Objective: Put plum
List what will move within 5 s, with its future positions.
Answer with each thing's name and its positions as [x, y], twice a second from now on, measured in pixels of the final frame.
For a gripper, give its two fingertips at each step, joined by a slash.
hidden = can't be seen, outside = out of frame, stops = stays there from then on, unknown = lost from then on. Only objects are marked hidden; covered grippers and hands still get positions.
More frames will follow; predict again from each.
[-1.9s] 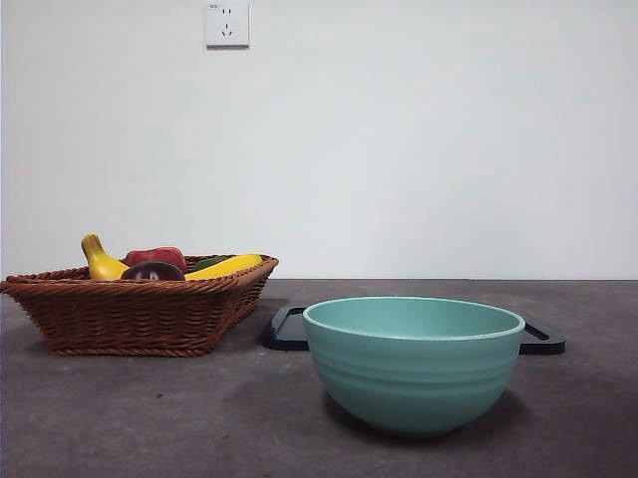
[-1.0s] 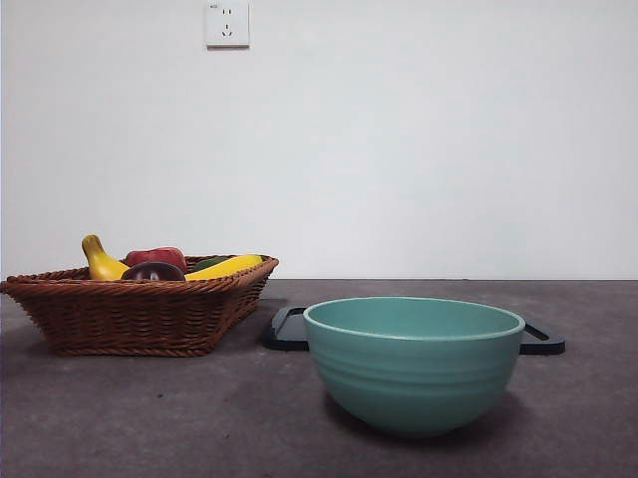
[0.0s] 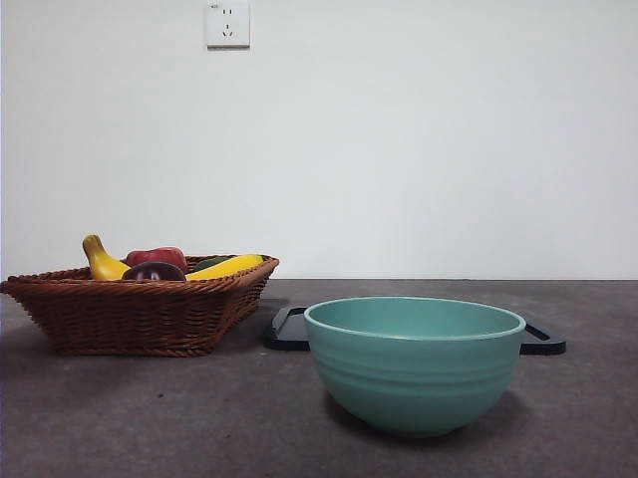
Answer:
dark purple plum: [154, 293] [154, 293] [154, 293] [154, 293] [151, 287] [232, 182] [358, 231] [400, 343] [405, 350] [414, 352] [414, 352]
left gripper: outside outside [52, 140]/[125, 106] [113, 253]/[184, 245] [119, 286]/[185, 285] [202, 191]/[268, 174] [326, 235]/[401, 224] [369, 337]/[451, 340] [361, 295]/[448, 292] [278, 128]/[350, 98] [106, 57]/[156, 4]

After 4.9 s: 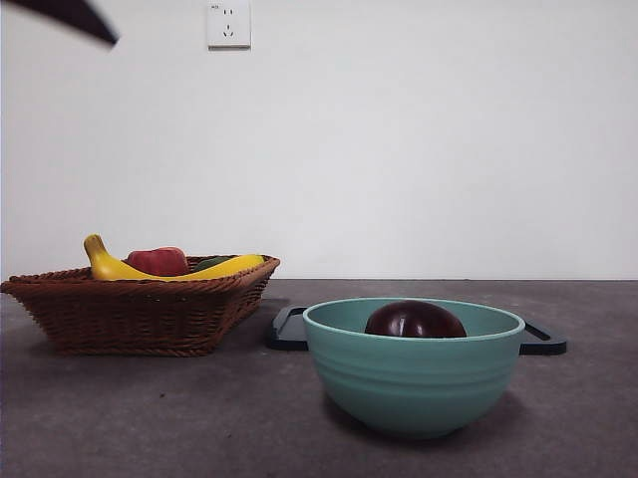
dark purple plum: [414, 352] [414, 352] [414, 352] [414, 352] [400, 322] [380, 260] [378, 265] [384, 280] [389, 294] stops
teal bowl: [413, 366] [413, 366] [413, 366] [413, 366] [398, 336] [377, 271] [376, 273] [382, 288] [387, 302] stops
left gripper: [115, 42]/[164, 0] [73, 115]/[123, 21] stops
right gripper: outside outside outside [462, 287]/[518, 309] [443, 304]/[464, 310] [425, 249]/[437, 253] [417, 254]/[426, 256] [421, 231]/[442, 236] [430, 197]/[462, 205] [502, 54]/[535, 74] [572, 69]/[603, 102]

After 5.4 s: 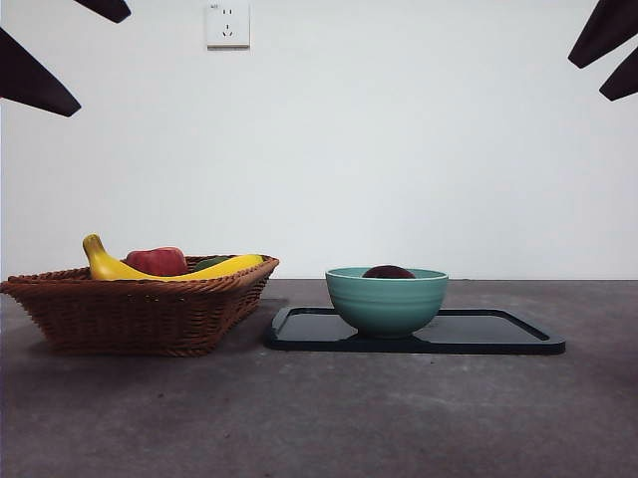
dark purple plum: [389, 294] [389, 294] [389, 294] [389, 294] [388, 294] [386, 292] [363, 168] [220, 24] [135, 98] [155, 253] [156, 293]
left gripper: [75, 113]/[125, 19] [192, 95]/[250, 27] [324, 155]/[382, 121] [357, 254]/[417, 240] [364, 283]/[424, 282] [369, 283]/[418, 283] [340, 160]/[392, 155] [192, 15]/[248, 10] [106, 84]/[170, 82] [138, 236]/[190, 239] [142, 279]/[192, 281]
right gripper: [573, 65]/[604, 97] [573, 65]/[604, 97] [574, 65]/[605, 97] [576, 66]/[607, 99] [577, 68]/[608, 101] [577, 68]/[608, 101] [579, 65]/[610, 98] [584, 50]/[615, 85] stops

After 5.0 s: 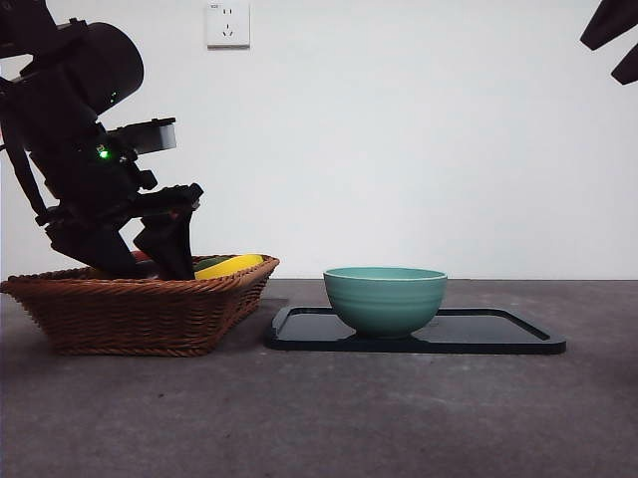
teal bowl: [385, 302] [385, 302] [385, 302] [385, 302] [385, 302] [385, 302] [385, 302] [387, 270] [415, 144] [470, 129] [446, 297]
left gripper: [143, 282]/[192, 285] [134, 204]/[192, 197] [87, 49]/[136, 0] [47, 60]/[95, 0] stops
right gripper: [585, 46]/[616, 81] [585, 46]/[616, 81] [585, 46]/[616, 81] [585, 46]/[616, 81] [514, 80]/[558, 110] [444, 186]/[490, 204] [429, 254]/[456, 264] [432, 256]/[441, 260] [464, 131]/[476, 136] [525, 105]/[545, 112] [494, 266]/[514, 270]

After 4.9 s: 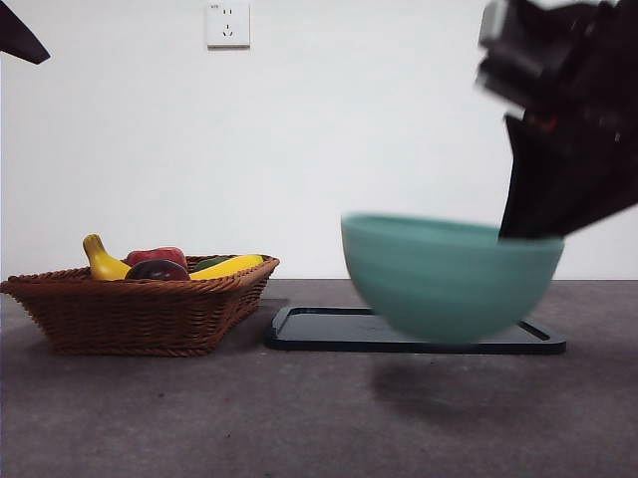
teal bowl: [452, 280] [425, 362] stops
left gripper: [45, 61]/[94, 0] [45, 61]/[94, 0] [45, 61]/[94, 0] [44, 61]/[93, 0] [46, 53]/[85, 4] [59, 27]/[68, 15] [60, 26]/[69, 15] outside outside outside outside
right gripper: [498, 249]/[518, 253] [475, 328]/[495, 330] [434, 187]/[488, 205] [473, 0]/[524, 42] [519, 1]/[557, 37] [534, 5]/[544, 16] stops

